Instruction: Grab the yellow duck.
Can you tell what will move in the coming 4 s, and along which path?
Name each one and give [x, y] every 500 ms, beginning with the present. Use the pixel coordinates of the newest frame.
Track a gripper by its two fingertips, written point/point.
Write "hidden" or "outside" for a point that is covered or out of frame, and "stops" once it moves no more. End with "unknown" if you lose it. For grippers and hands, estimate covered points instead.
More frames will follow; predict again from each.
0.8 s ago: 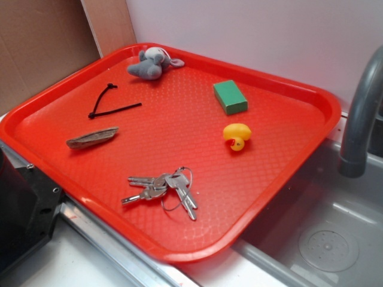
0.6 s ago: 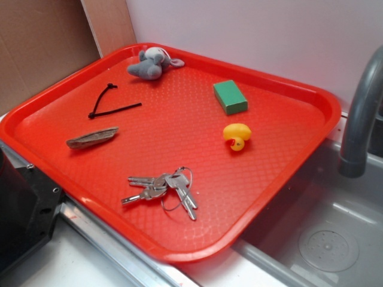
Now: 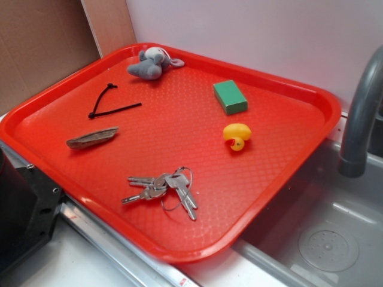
yellow rubber duck: [237, 136] [237, 136] [237, 136] [237, 136] [237, 136] [235, 134] [233, 131] [216, 117] [137, 54]
robot's right gripper: outside outside outside/[241, 11] [233, 12]/[272, 30] [217, 84]/[250, 109] [212, 110]/[243, 134] [229, 117]/[258, 137] [234, 121]/[255, 136] [155, 53]/[178, 64]

